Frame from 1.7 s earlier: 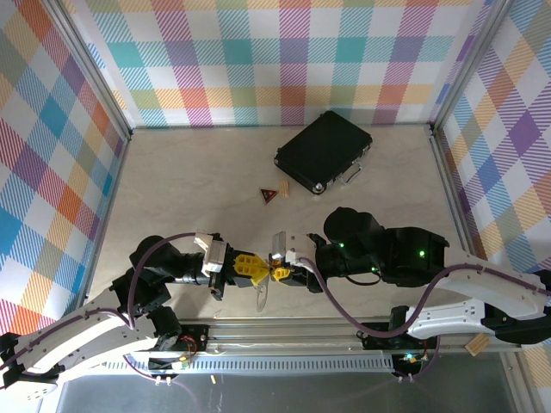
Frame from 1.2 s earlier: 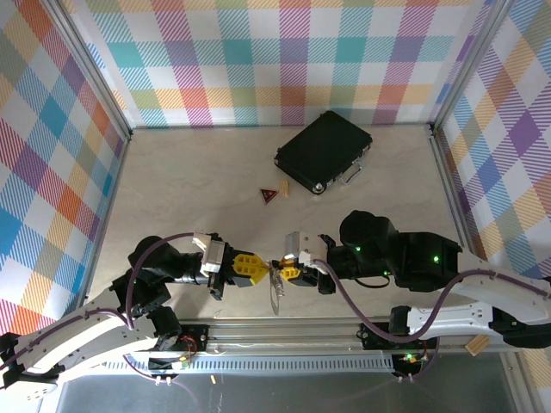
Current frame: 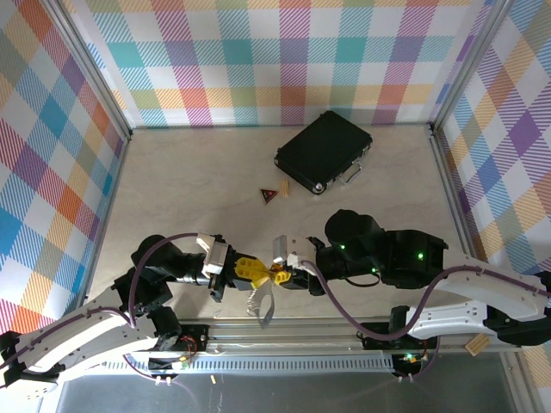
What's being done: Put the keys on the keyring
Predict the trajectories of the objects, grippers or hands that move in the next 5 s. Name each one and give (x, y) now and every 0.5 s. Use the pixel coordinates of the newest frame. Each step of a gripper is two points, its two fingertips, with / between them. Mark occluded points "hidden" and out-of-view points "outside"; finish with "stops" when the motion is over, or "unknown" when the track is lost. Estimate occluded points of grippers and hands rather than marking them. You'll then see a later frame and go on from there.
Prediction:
metal plate with keyrings: (262, 302) (265, 296) (260, 292) (264, 284) (273, 281) (270, 283) (257, 281) (255, 277) (262, 277) stops
key with black tag: (275, 270) (274, 272) (273, 268) (270, 263) hidden hidden (266, 265) (268, 259) (270, 250) stops
robot's left gripper: (269, 274)/(269, 274) (269, 271)/(269, 271) (267, 270)/(267, 270) (267, 261)/(267, 266) (266, 261)/(266, 262) (266, 263)/(266, 264) (259, 261)/(259, 261) (266, 253)/(266, 254) (267, 250)/(268, 251) (265, 251)/(265, 251) (263, 252)/(263, 252)
robot's right gripper: (273, 277)/(273, 271) (283, 279)/(283, 264) (272, 273)/(272, 270) (271, 267)/(271, 266) (272, 263)/(272, 262) (272, 265)/(272, 264) (278, 274)/(280, 255) (271, 275)/(273, 258) (268, 268)/(271, 253) stops

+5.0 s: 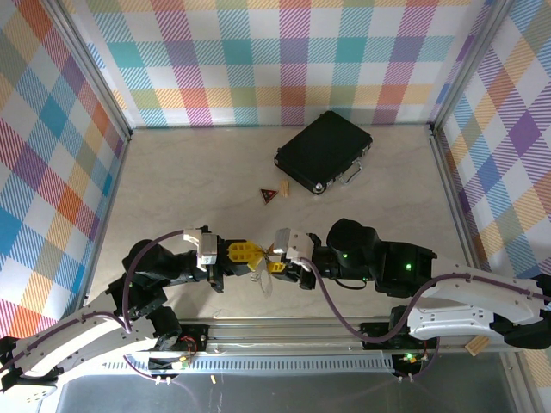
metal plate with keyrings: (263, 274) (267, 272) (270, 271) (270, 272) (265, 269) (263, 262) (268, 252) (275, 241) (273, 230) (260, 221) (248, 217)
robot's left gripper: (263, 252)/(263, 252) (259, 253)/(259, 253) (262, 251)/(262, 252) (265, 252)/(265, 252) (263, 254)/(263, 254) (255, 245)/(260, 257) (239, 232)/(255, 257) (228, 230)/(251, 255) (214, 233)/(240, 252) (211, 238)/(238, 255) (210, 239)/(236, 256)
robot's right gripper: (265, 265)/(267, 254) (270, 256)/(270, 254) (273, 249)/(274, 249) (274, 251)/(274, 250) (274, 249)/(274, 248) (267, 237)/(268, 236) (271, 232)/(271, 231) (288, 211)/(288, 210) (276, 207)/(277, 206) (266, 202)/(266, 202) (253, 197)/(254, 197)

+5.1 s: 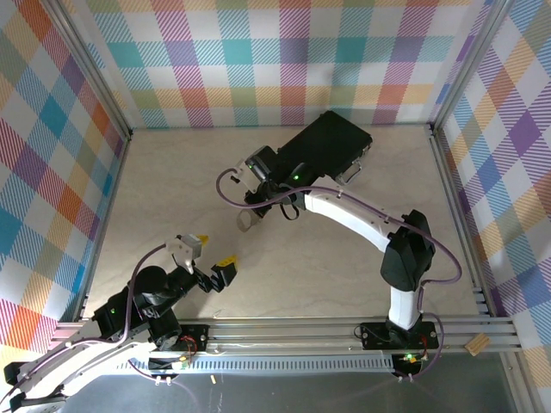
metal plate with keyrings: (247, 217) (244, 223) (262, 229) (264, 229) (266, 230) (272, 235) (273, 241) (275, 245) stops
robot's right gripper: (252, 197)/(253, 197) (257, 206)/(257, 205) (264, 215)/(265, 214) (274, 228)/(274, 227) (280, 234)/(280, 234) (289, 242)/(290, 242) (296, 254)/(297, 254) (299, 264)/(300, 264) (302, 274)/(302, 274) stops

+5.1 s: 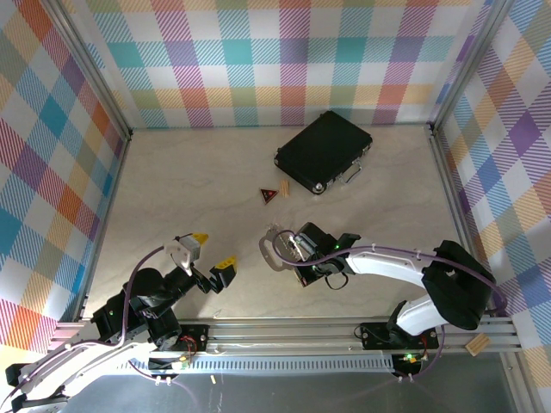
robot's left gripper: (209, 237)/(235, 256) (208, 237)/(235, 256) (207, 237)/(234, 255) (196, 235)/(227, 247) (181, 228)/(217, 231) (166, 226)/(202, 225) (166, 229)/(200, 228) (162, 225)/(194, 223) (165, 211)/(196, 207) (166, 208)/(196, 203) (166, 204)/(195, 198)
robot's right gripper: (300, 275)/(300, 274) (302, 280)/(306, 277) (301, 278)/(316, 270) (305, 259)/(332, 246) (334, 228)/(365, 222) (361, 217)/(394, 218) (367, 226)/(399, 225) (365, 217)/(397, 216) (367, 206)/(398, 206) (368, 203)/(398, 205) (369, 194)/(399, 197)

